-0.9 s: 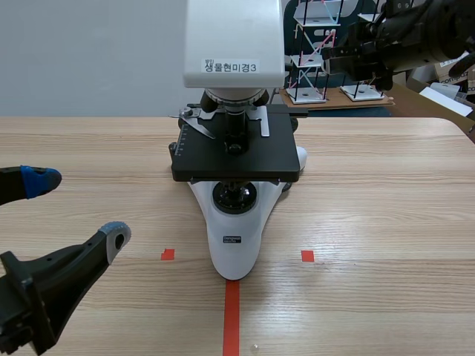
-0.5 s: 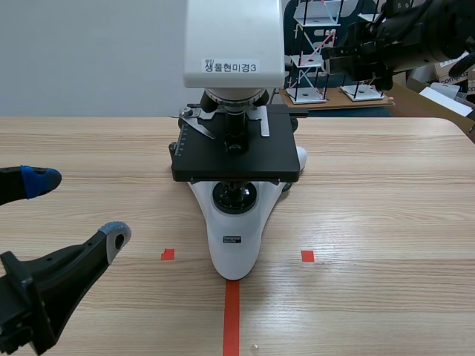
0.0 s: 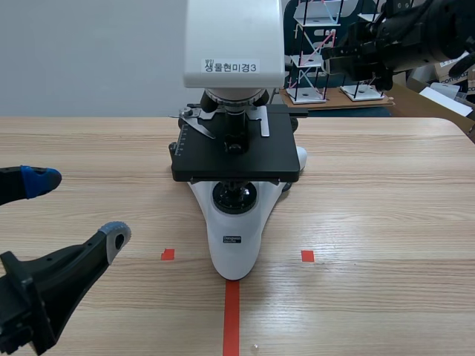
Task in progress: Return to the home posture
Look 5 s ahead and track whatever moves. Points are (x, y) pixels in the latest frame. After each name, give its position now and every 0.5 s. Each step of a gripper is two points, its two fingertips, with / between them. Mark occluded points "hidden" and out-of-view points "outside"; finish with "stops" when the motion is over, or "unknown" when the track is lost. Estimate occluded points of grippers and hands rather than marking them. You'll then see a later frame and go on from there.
robot's right gripper: (332, 66)/(333, 66) (332, 66)/(333, 66) (332, 65)/(332, 65) (314, 62)/(339, 55) (352, 166)/(408, 114) (407, 207)/outside (407, 191)/outside (407, 191)/outside (407, 190)/outside (406, 190)/outside (406, 192)/outside

